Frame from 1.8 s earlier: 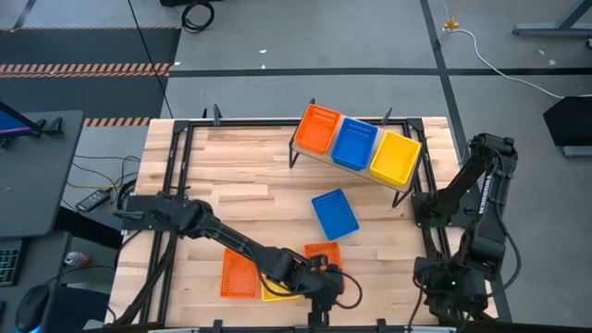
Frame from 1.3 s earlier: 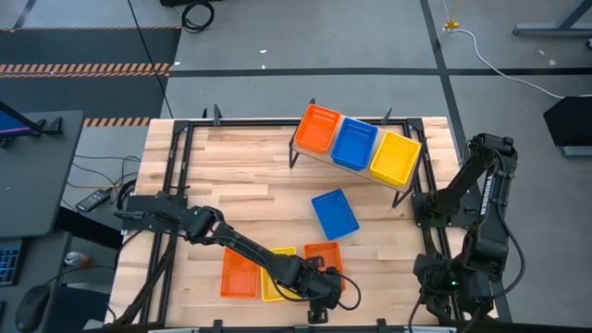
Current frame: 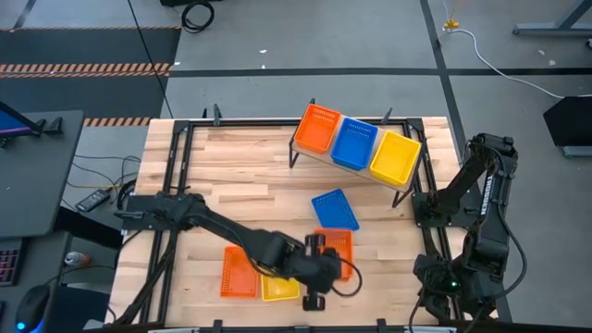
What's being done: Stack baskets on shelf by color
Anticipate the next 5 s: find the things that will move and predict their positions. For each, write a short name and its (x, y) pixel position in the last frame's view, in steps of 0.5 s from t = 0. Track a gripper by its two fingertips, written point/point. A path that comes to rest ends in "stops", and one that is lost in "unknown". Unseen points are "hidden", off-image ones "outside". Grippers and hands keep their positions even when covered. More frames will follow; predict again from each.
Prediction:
orange plastic basket: (332, 255) (325, 193) (326, 142) (324, 133) (322, 124) (321, 121) (323, 124) stops
robot's left gripper: (332, 273)/(332, 274) (322, 217)/(322, 218) (314, 167)/(314, 168) (310, 138)/(310, 139) (308, 134)/(308, 135) (309, 137)/(308, 138) (311, 139)/(311, 141) (314, 141)/(313, 144) (316, 135)/(313, 143) (313, 144)/(312, 145) (312, 140)/(310, 143)
robot's right gripper: (419, 306)/(420, 297) (408, 294)/(411, 286) (394, 275)/(400, 269) (376, 262)/(383, 258) (372, 261)/(379, 258) (371, 263)/(378, 259) stops

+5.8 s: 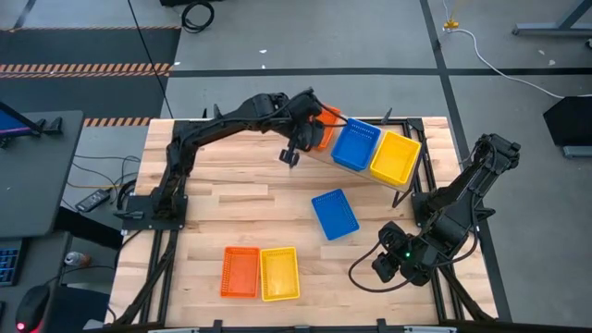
blue plastic basket: (335, 215) (335, 215) (335, 215) (335, 215) (335, 215) (335, 215) (335, 215) (335, 218) (333, 227) (340, 206) (348, 167)
robot's left gripper: (313, 138)/(311, 143) (317, 154)/(316, 159) (327, 193)/(327, 198) (339, 216)/(341, 226) (343, 233)/(345, 245) (345, 232)/(348, 244) (348, 229)/(351, 241) (341, 232)/(344, 242) (337, 248)/(337, 249) (343, 232)/(343, 232) (348, 192)/(347, 192)
robot's right gripper: (373, 268)/(379, 263) (372, 267)/(378, 262) (370, 265)/(376, 259) (376, 283)/(381, 277) (390, 297)/(395, 290) (391, 300)/(396, 293) (392, 300)/(396, 294) (390, 299)/(395, 293) (394, 307)/(398, 301) (394, 301)/(398, 295) (378, 289)/(383, 283)

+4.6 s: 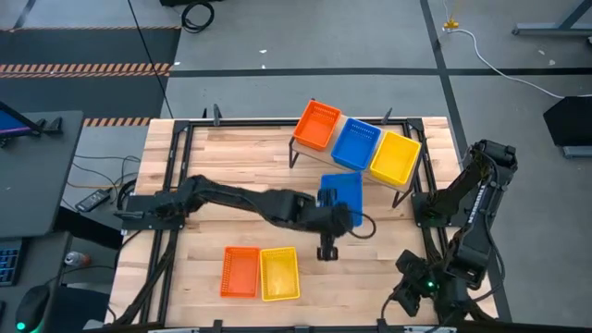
blue plastic basket: (342, 200) (349, 159) (356, 127) (359, 132) (358, 135) (355, 134) (353, 136) (357, 134) (362, 133) (358, 135) (353, 137)
robot's left gripper: (344, 225)/(344, 225) (348, 186)/(348, 186) (351, 152)/(351, 153) (351, 157)/(351, 158) (352, 157)/(352, 157) (352, 156)/(351, 157) (353, 157)/(351, 161) (356, 158)/(355, 161) (357, 155)/(356, 158) (358, 147)/(354, 158) (359, 149)/(355, 158)
robot's right gripper: (391, 298)/(395, 292) (375, 286)/(380, 281) (358, 268)/(364, 264) (349, 258)/(355, 254) (347, 260)/(353, 256) stops

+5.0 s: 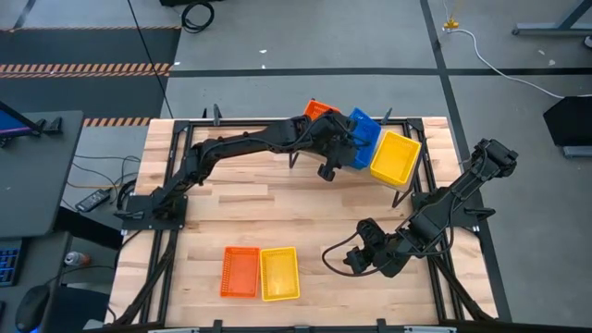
robot's left gripper: (359, 149)/(355, 158) (350, 147)/(346, 156) (347, 154)/(346, 156) (349, 161)/(349, 162) (356, 154)/(356, 155) (322, 173)/(322, 174) (283, 230)/(283, 233) (264, 269)/(264, 279) (242, 287)/(243, 299) (227, 283)/(229, 293) (232, 283)/(232, 291)
robot's right gripper: (344, 262)/(350, 259) (344, 262)/(350, 259) (347, 266)/(352, 262) (347, 267)/(353, 263) (348, 270)/(353, 265) (349, 273)/(354, 267) (357, 288)/(359, 281) (355, 299)/(356, 291) (351, 297)/(352, 289) (340, 288)/(341, 281) (339, 291)/(340, 284)

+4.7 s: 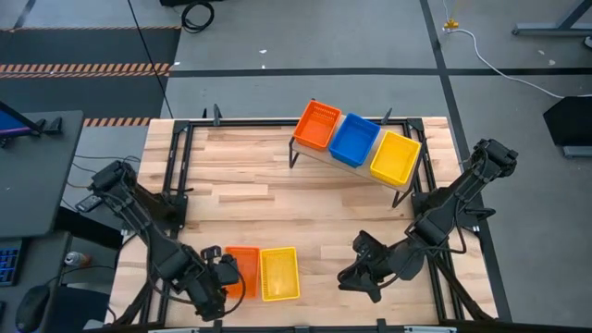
yellow plastic basket: (279, 274) (279, 274) (279, 274) (279, 274) (279, 274) (279, 274) (279, 274) (279, 274) (283, 270) (287, 262) (285, 259)
robot's left gripper: (226, 284)/(227, 293) (235, 284)/(235, 292) (239, 279)/(239, 287) (237, 279)/(236, 288) (230, 297)/(229, 305) (225, 301)/(225, 309) (231, 303)/(233, 311) stops
robot's right gripper: (339, 288)/(340, 281) (337, 285)/(338, 279) (332, 292)/(334, 285) (326, 302)/(328, 296) (303, 312)/(302, 303) (290, 311)/(289, 301) (287, 305)/(285, 293) (289, 299)/(287, 288) (293, 300)/(292, 289) (298, 290)/(297, 281) (301, 284)/(301, 283)

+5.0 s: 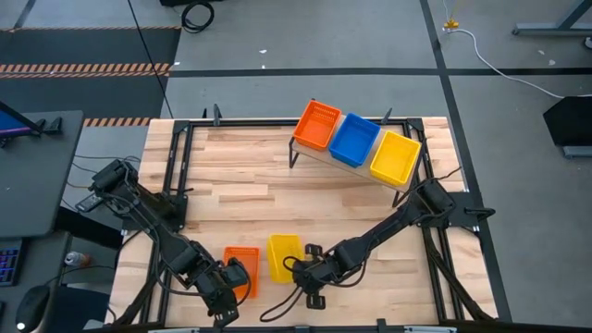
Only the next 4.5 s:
yellow plastic basket: (285, 259) (302, 230) (333, 188) (366, 159) (393, 149) (397, 147) (401, 144) (401, 152) stops
robot's left gripper: (233, 303)/(235, 310) (238, 297)/(240, 305) (261, 288)/(263, 294) (269, 284)/(271, 291) (287, 250)/(290, 257) (296, 242)/(299, 248) (303, 248)/(305, 253) (311, 243)/(312, 248) (315, 234)/(315, 239) (315, 234)/(315, 239)
robot's right gripper: (301, 284)/(301, 283) (317, 257)/(317, 256) (343, 219)/(343, 218) (376, 190)/(376, 189) (402, 178)/(402, 178) (405, 178)/(405, 177) (415, 161)/(416, 160) (413, 180)/(414, 179) stops

